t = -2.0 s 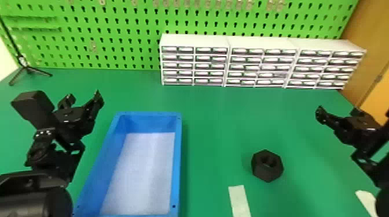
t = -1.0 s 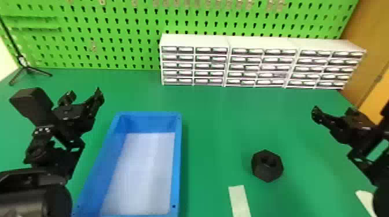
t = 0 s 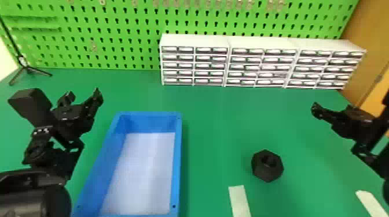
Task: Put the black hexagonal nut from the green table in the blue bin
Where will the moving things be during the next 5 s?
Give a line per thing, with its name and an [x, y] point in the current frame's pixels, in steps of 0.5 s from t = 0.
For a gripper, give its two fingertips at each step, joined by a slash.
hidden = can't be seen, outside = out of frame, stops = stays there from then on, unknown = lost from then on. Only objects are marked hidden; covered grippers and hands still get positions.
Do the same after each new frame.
robot's right gripper: [314, 102]/[345, 105] [315, 106]/[348, 110] [303, 119]/[336, 122] [288, 138]/[320, 141] [286, 147]/[319, 150] [283, 149]/[316, 151] [283, 148]/[316, 150] [282, 148]/[315, 150] [283, 148]/[316, 151] [284, 146]/[316, 148] [278, 146]/[309, 146]

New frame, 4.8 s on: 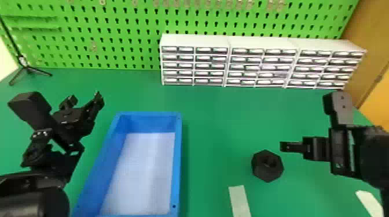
black hexagonal nut: [267, 165] [267, 165] [267, 165] [267, 165] [267, 165] [267, 165] [267, 165] [268, 165] [268, 165] [270, 162] [268, 156]
robot's left gripper: [78, 93]/[100, 89] [81, 94]/[102, 90] [82, 94]/[104, 91] stops
robot's right gripper: [280, 144]/[312, 145] [274, 147]/[304, 147] [267, 150]/[296, 148] [267, 154]/[296, 152] [267, 153]/[295, 152] [264, 156]/[292, 154] [265, 160]/[292, 157] [264, 162]/[291, 160] [266, 162]/[284, 161] [268, 162]/[276, 161] [269, 156]/[276, 155]

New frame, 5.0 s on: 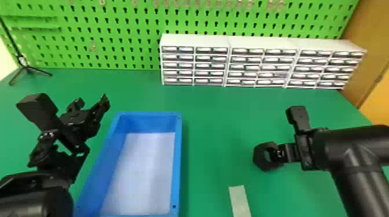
black hexagonal nut: [268, 156] [257, 128] [245, 100] [214, 97] [180, 108] [162, 119] [153, 127] [149, 132] [149, 134] stops
robot's right gripper: [269, 156]/[276, 155] [274, 125]/[281, 124] [253, 92]/[259, 90] [215, 87]/[221, 84] [180, 97]/[186, 92] [156, 110]/[161, 104] [148, 115]/[154, 108] [145, 126]/[165, 104] [154, 135]/[171, 120] [156, 134]/[170, 120] [162, 121]/[177, 108]

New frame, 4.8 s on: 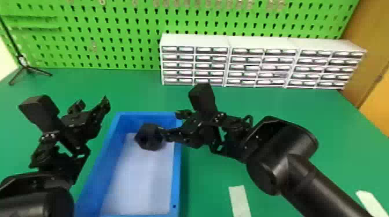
robot's left gripper: [86, 98]/[107, 94] [86, 98]/[106, 94] [85, 98]/[106, 94] [86, 95]/[107, 92] [85, 94]/[106, 91] [82, 96]/[103, 92] [85, 91]/[106, 88] [87, 90]/[108, 86] [87, 86]/[109, 83] stops
robot's right gripper: [157, 128]/[172, 114] [173, 108]/[189, 97] [201, 91]/[218, 82] [238, 85]/[256, 80] [281, 90]/[301, 88] [304, 99]/[326, 99] [307, 96]/[329, 97] [302, 94]/[324, 94] [300, 91]/[322, 90] [296, 92]/[317, 91] [299, 93]/[320, 92]

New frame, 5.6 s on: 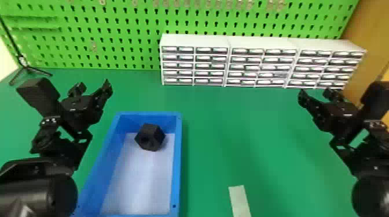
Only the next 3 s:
robot's left gripper: [87, 80]/[109, 78] [87, 70]/[111, 70] [95, 64]/[120, 65] [102, 64]/[127, 66] [93, 63]/[118, 64] [88, 64]/[113, 65] unknown
robot's right gripper: [302, 88]/[324, 87] [305, 91]/[327, 91] [295, 94]/[316, 95] [277, 84]/[297, 84] [261, 89]/[281, 87] [266, 81]/[286, 80] unknown

